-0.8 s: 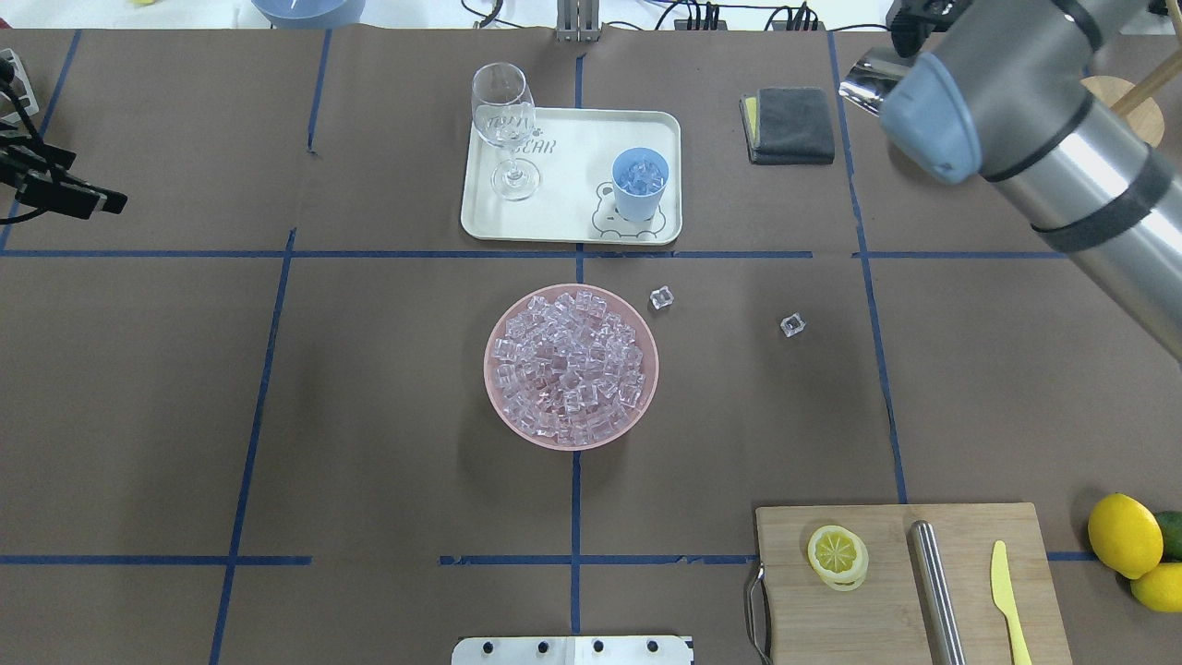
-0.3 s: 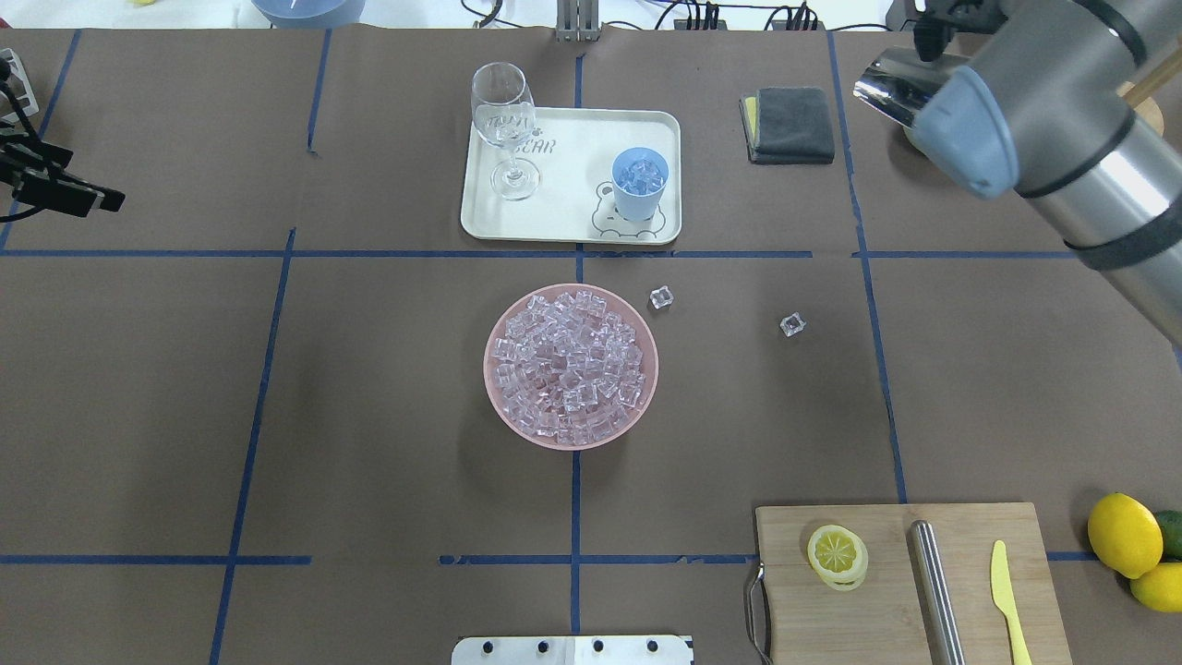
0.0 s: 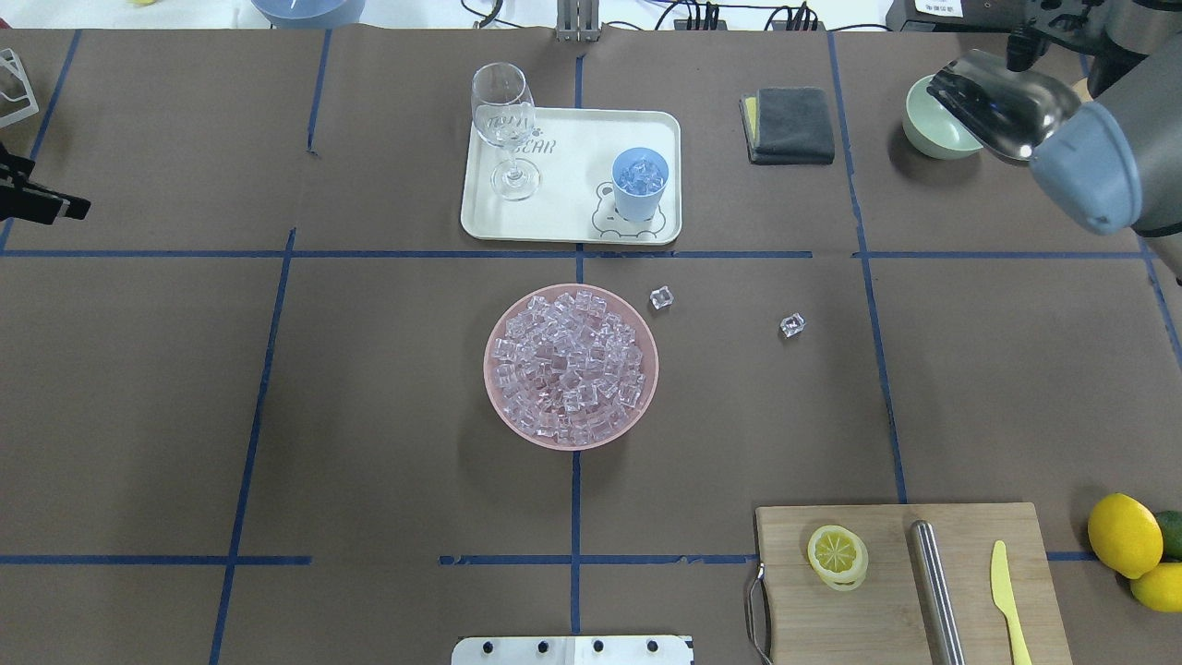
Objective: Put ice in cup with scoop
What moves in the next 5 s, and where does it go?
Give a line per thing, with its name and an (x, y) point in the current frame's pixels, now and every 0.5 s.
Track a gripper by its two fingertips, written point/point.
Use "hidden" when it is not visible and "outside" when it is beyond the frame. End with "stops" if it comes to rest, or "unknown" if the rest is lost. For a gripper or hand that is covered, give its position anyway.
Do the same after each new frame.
metal ice scoop: (1016, 116) (1065, 161) (1088, 214) (1063, 260) (1036, 305) (1008, 343) (994, 359) stops
robot's left gripper: (9, 184)/(62, 220) outside outside outside outside outside outside outside outside outside outside
robot's right gripper: (1095, 207)/(1109, 195) (1086, 245)/(1103, 238) (1086, 296)/(1103, 294) (1061, 335)/(1078, 334) (1037, 387)/(1053, 386) (1013, 425)/(1029, 424) (1003, 429)/(1018, 427) (994, 426)/(1013, 423) (985, 406)/(1036, 400) (1077, 313)/(1148, 313) (1170, 277)/outside

